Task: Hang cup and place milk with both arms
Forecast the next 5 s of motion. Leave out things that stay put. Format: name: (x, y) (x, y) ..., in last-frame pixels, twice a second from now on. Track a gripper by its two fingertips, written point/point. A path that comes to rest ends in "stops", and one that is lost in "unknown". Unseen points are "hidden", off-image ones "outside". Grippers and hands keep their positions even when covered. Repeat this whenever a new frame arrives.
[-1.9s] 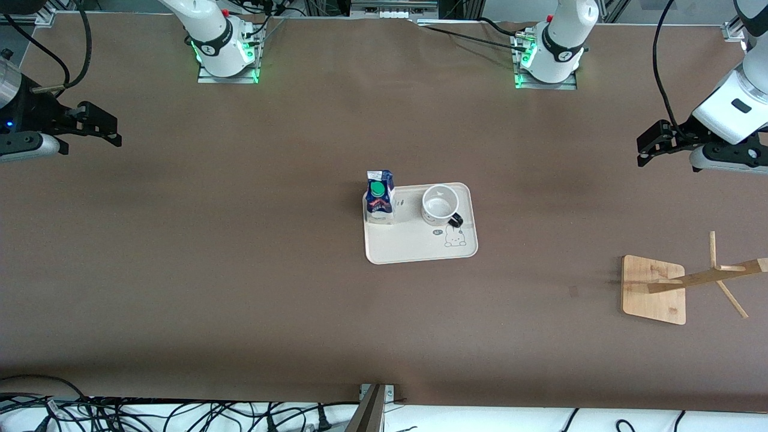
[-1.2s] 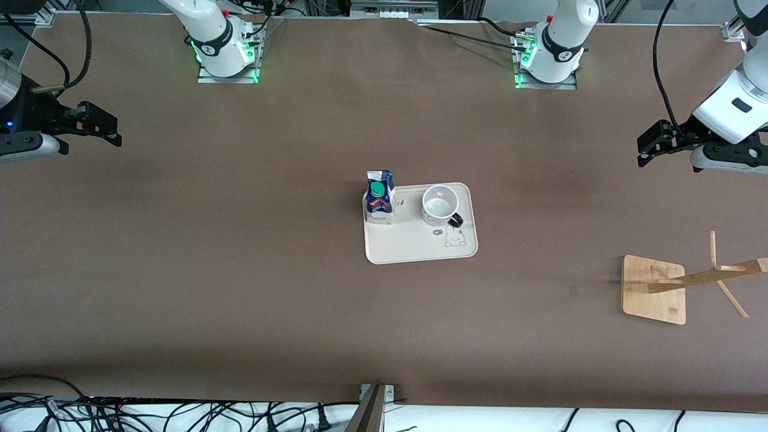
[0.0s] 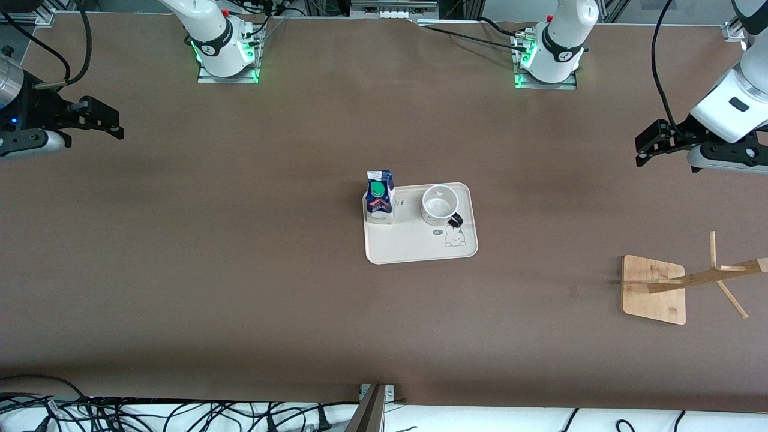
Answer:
blue and white milk carton: (379, 197) (379, 197) (379, 197) (379, 197) (379, 197) (379, 197) (379, 197) (369, 200) (356, 205) (322, 214) (245, 222)
robot's left gripper: (640, 163)/(690, 168) (640, 163)/(691, 168) (641, 163)/(692, 168) (642, 162)/(692, 167) (642, 162)/(692, 167) (645, 161)/(695, 165) (645, 161)/(695, 165) (643, 161)/(694, 165) (643, 161)/(693, 165) (639, 160)/(689, 165) (614, 152)/(662, 160)
robot's right gripper: (73, 142)/(120, 135) (72, 143)/(122, 134) (117, 150)/(164, 137) (197, 163)/(240, 157) (297, 170)/(337, 173) (350, 181)/(388, 185) (358, 184)/(393, 188) (366, 189)/(388, 191) (367, 189)/(385, 191) (307, 202)/(329, 203) (218, 209)/(240, 209)

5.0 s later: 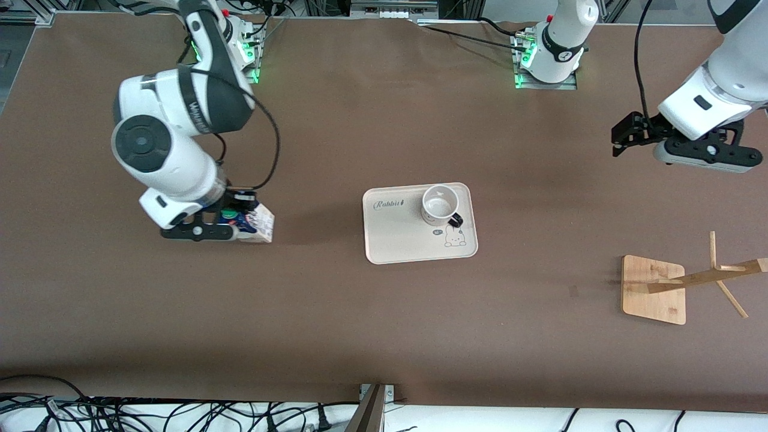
blue and white milk carton: (246, 222) (223, 211) (221, 208) stops
white smiley mug with black handle: (440, 205) (440, 205) (440, 205) (440, 205) (440, 205) (440, 205) (440, 205) (440, 205) (453, 205) (484, 205) hidden
robot's left gripper: (616, 153)/(664, 160) (561, 158)/(603, 168) (478, 174)/(517, 179) (463, 182)/(501, 187) (424, 176)/(460, 177) (427, 201)/(459, 188) (419, 228)/(447, 213) (418, 212)/(430, 203) (428, 215)/(429, 214) (506, 223)/(508, 222) (571, 235)/(574, 235)
robot's right gripper: (221, 209)/(244, 210) (199, 203)/(220, 201) (197, 203)/(218, 201) (187, 207)/(222, 204) (172, 215)/(211, 211) (116, 175)/(161, 170) (89, 163)/(138, 158) (82, 161)/(130, 158) (78, 160)/(125, 159) (75, 162)/(121, 160) (71, 163)/(119, 161)

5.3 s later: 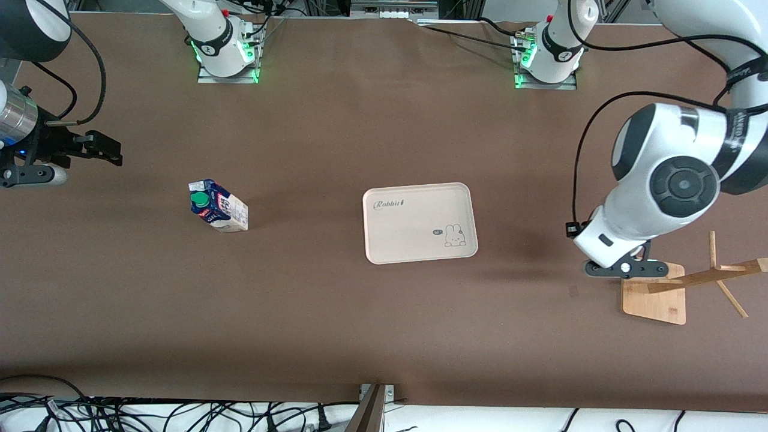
white smiley mug with black handle: hidden (656, 216) (679, 226) (684, 231) stops
robot's left gripper: (587, 236)/(590, 236) (641, 208)/(644, 208) (663, 214)/(667, 215) (671, 217)/(674, 218) (679, 217)/(682, 218) stops

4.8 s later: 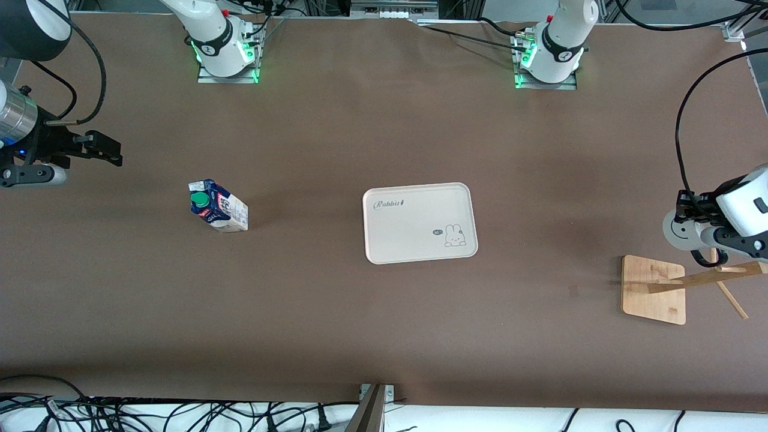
white smiley mug with black handle: (688, 233) (683, 235) (678, 236) (697, 247) (712, 247) (707, 274) stops
robot's left gripper: (678, 218)/(681, 218) (673, 218)/(676, 219) (666, 219)/(669, 220) (686, 232)/(689, 233) (704, 232)/(707, 233) (694, 226)/(724, 239) (658, 202)/(706, 220) (634, 183)/(682, 204) (633, 173)/(685, 184) (638, 160)/(689, 165) (637, 162)/(687, 167)

